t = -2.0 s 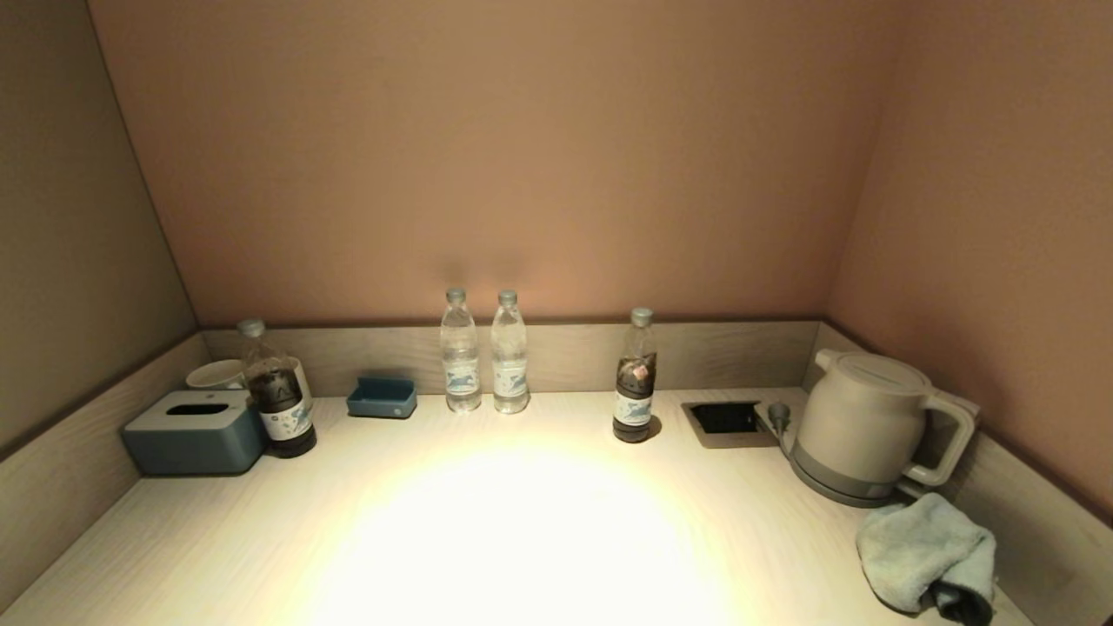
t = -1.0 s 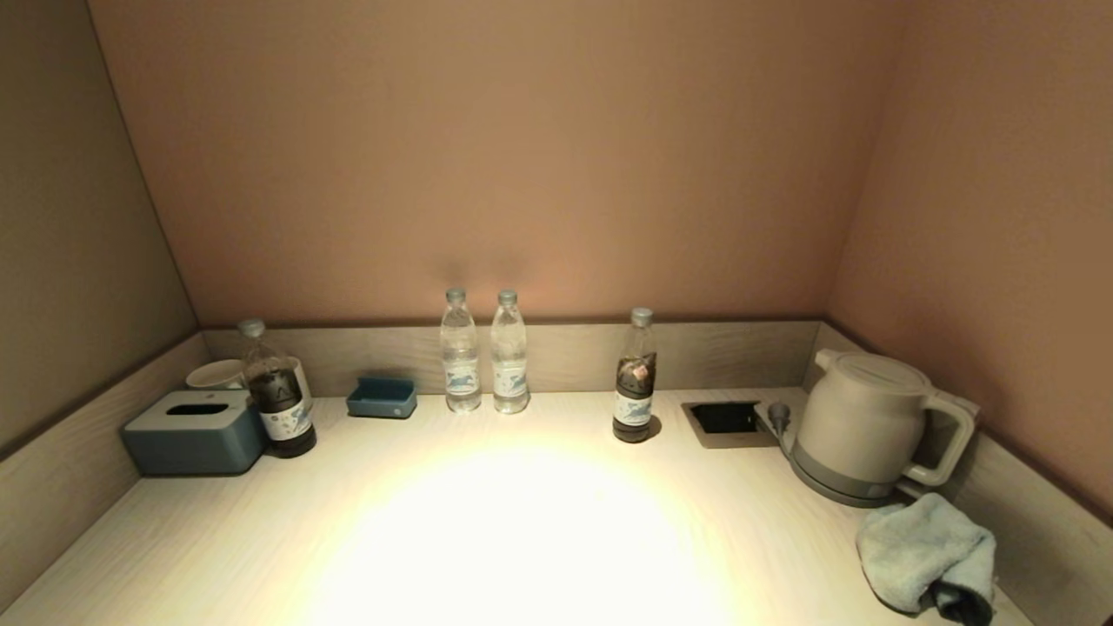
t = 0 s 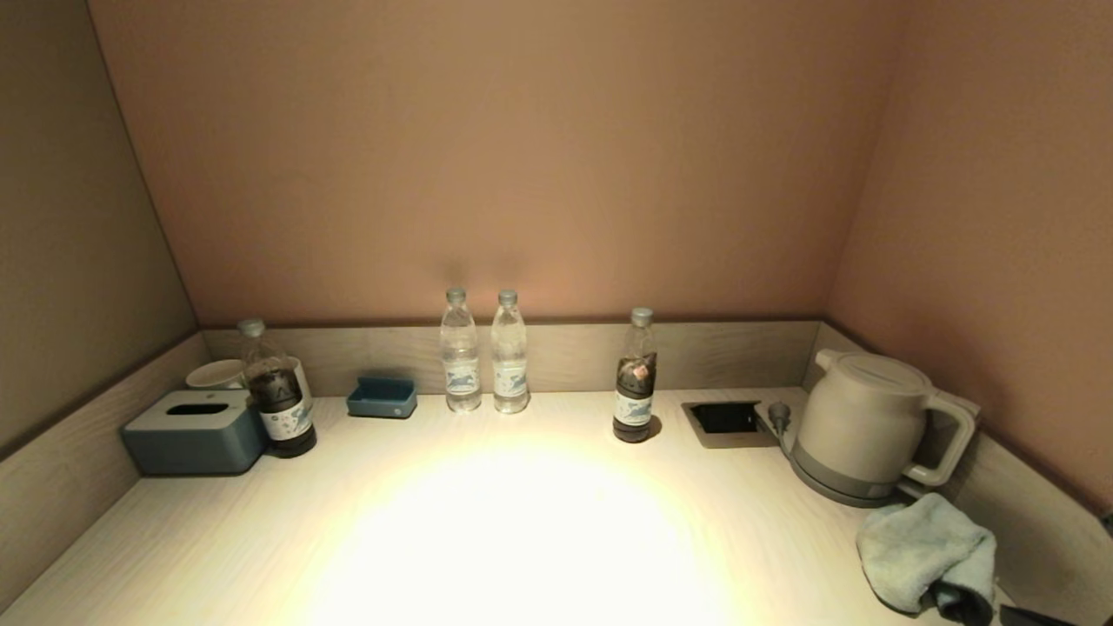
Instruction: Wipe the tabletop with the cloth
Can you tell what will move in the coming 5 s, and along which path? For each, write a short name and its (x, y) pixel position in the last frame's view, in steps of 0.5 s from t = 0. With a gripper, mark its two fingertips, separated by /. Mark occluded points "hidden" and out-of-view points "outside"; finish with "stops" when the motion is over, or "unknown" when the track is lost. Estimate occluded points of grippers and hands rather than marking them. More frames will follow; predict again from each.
light grey cloth: (927, 556) (927, 556) (927, 556) (932, 560) (938, 565) (944, 569) (917, 545) (859, 499) (759, 471) (687, 468) (640, 470)
robot's right gripper: (1000, 594)/(1000, 594) (955, 504)/(956, 505) (920, 495)/(921, 495) (874, 499)/(928, 513) (866, 513)/(944, 536) (878, 531)/(919, 543) (900, 520)/(901, 521) (852, 451)/(853, 451) (752, 424)/(753, 424) (673, 406)/(674, 406) (630, 406)/(631, 406)

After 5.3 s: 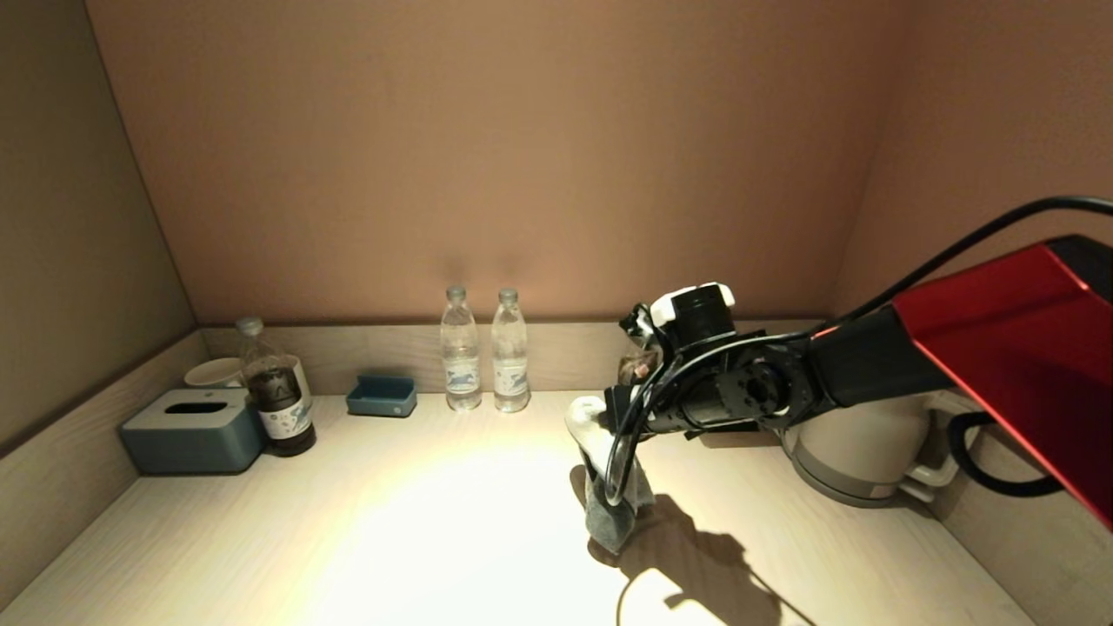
light grey cloth: (609, 471) (619, 492) (619, 503) (619, 523) (612, 574) (648, 569) (682, 564) (699, 558) (688, 559) (679, 562) (656, 553)
robot's right gripper: (600, 409)/(601, 409) (594, 435)/(595, 435) (595, 453)/(596, 453) (587, 479)/(588, 479) (580, 541)/(582, 541) (629, 549)/(630, 549) (695, 516)/(696, 516) (705, 517)/(706, 517) (678, 507)/(679, 507) (662, 516)/(664, 516) (638, 506)/(639, 506)

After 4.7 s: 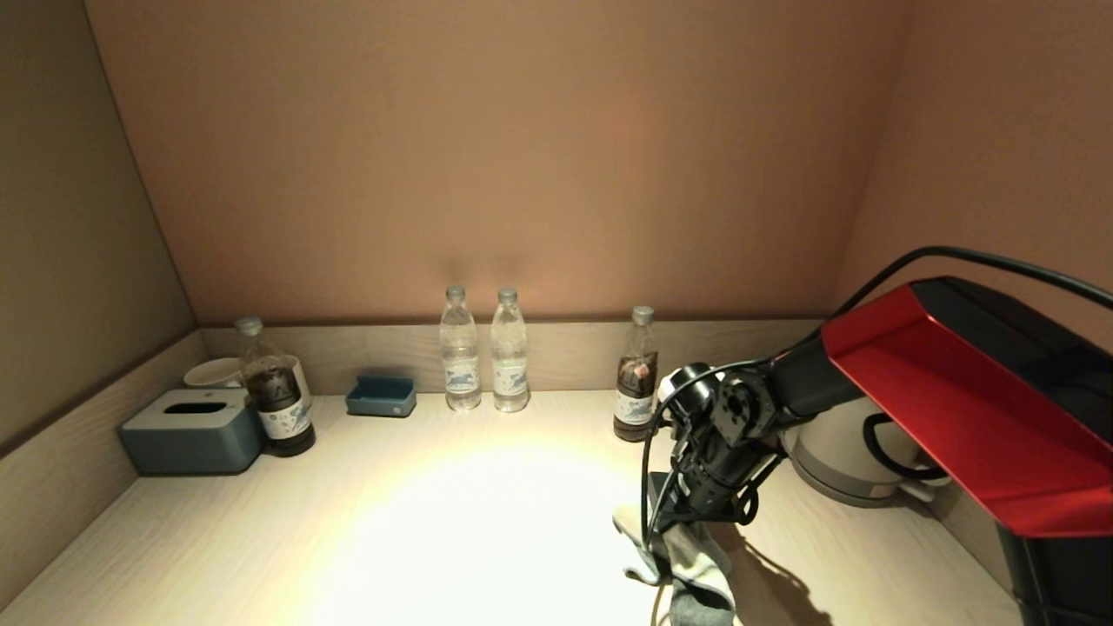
light grey cloth: (678, 563) (645, 549) (619, 546) (582, 561) (541, 581) (519, 584) (496, 582) (489, 577) (512, 565) (548, 545) (607, 525)
robot's right gripper: (657, 517)/(658, 517) (621, 498)/(623, 498) (582, 499)/(583, 499) (532, 525)/(533, 525) (492, 546)/(493, 545) (466, 554)/(467, 554) (448, 547)/(449, 546) (440, 531)/(440, 530) (457, 514)/(458, 513) (520, 490)/(520, 490) (580, 479)/(581, 479)

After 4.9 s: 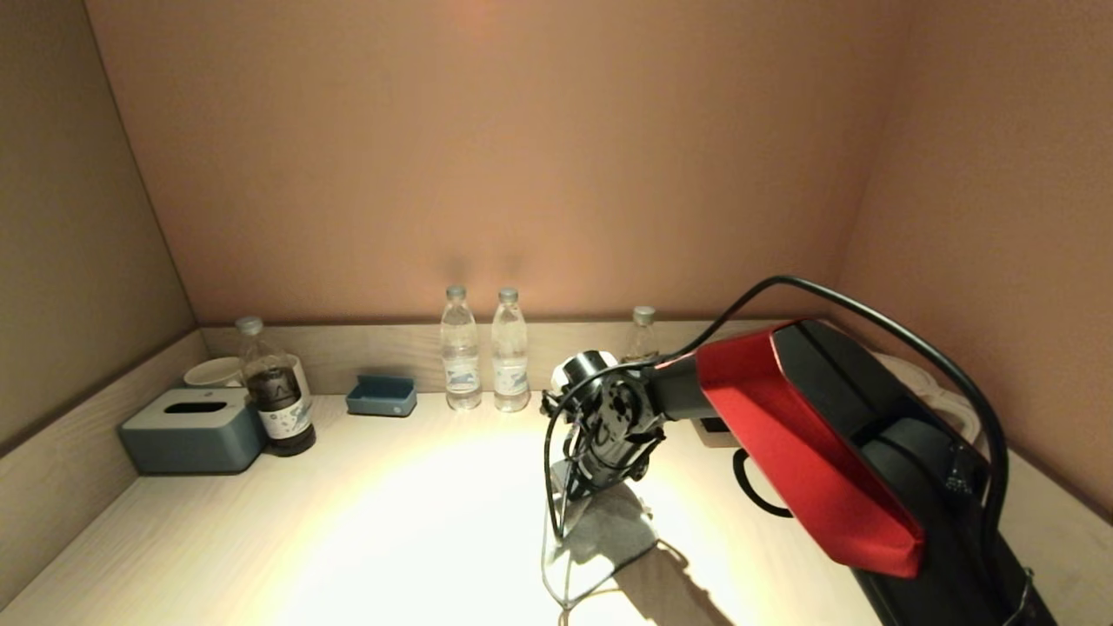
light grey cloth: (600, 525) (650, 524) (711, 543) (774, 563) (850, 551) (913, 544) (923, 553) (930, 561) (893, 549) (799, 545) (739, 561)
robot's right gripper: (573, 481)/(574, 481) (630, 472)/(631, 472) (692, 485)/(693, 485) (761, 507)/(763, 507) (863, 476)/(865, 475) (924, 480)/(926, 480) (938, 494)/(939, 494) (932, 499)/(933, 499) (897, 491)/(899, 491) (772, 492)/(774, 492) (695, 523)/(696, 522)

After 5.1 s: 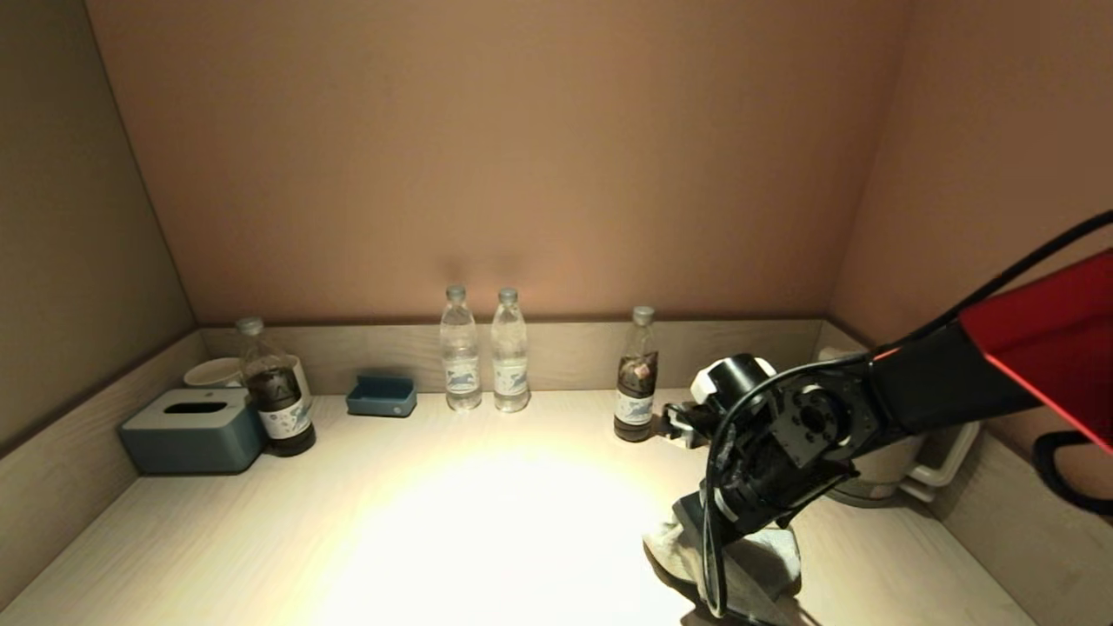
light grey cloth: (727, 567) (691, 568) (644, 562) (589, 564) (535, 567) (500, 576) (496, 605) (571, 609) (661, 579) (721, 533) (711, 513)
robot's right gripper: (682, 527)/(683, 527) (637, 530)/(638, 529) (590, 518)/(591, 518) (534, 530)/(535, 530) (466, 520)/(467, 520) (450, 558)/(451, 558) (461, 610)/(462, 609) (571, 614)/(572, 614) (676, 552)/(677, 552) (726, 506)/(727, 506) (685, 476)/(686, 476)

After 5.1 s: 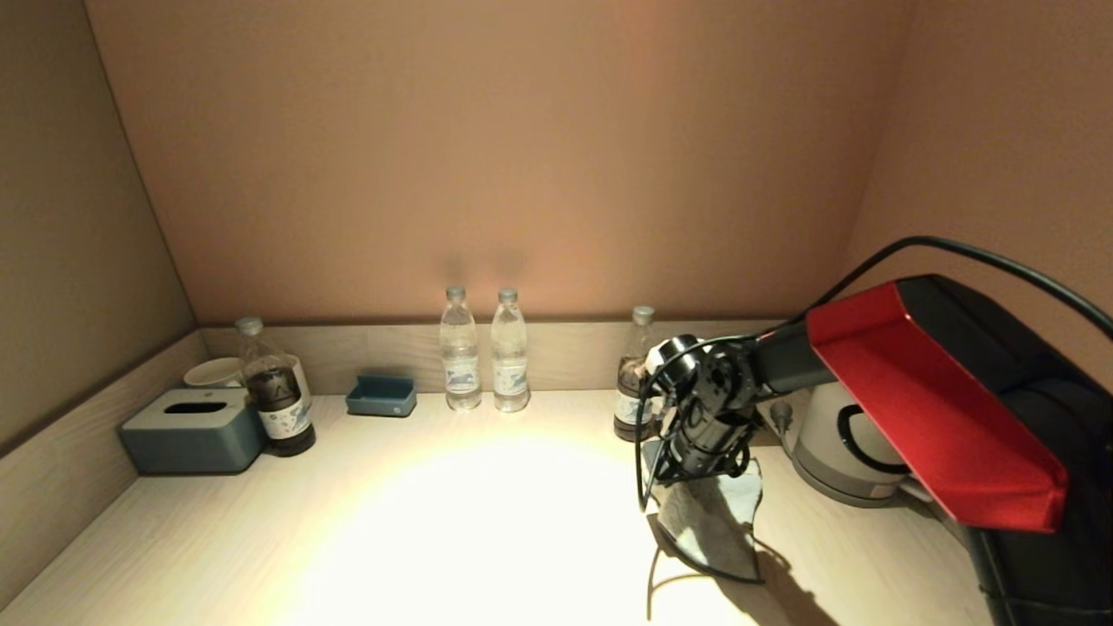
light grey cloth: (704, 510) (630, 511) (591, 542) (610, 566) (705, 541) (831, 513) (897, 532) (899, 549) stops
robot's right gripper: (664, 471)/(666, 471) (585, 468)/(586, 468) (533, 520)/(534, 519) (598, 592)/(599, 592) (722, 524)/(723, 524) (847, 446)/(848, 446) (911, 466)/(927, 467) (888, 455)/(956, 458) (883, 388)/(964, 379) (984, 364)/(985, 364) outside

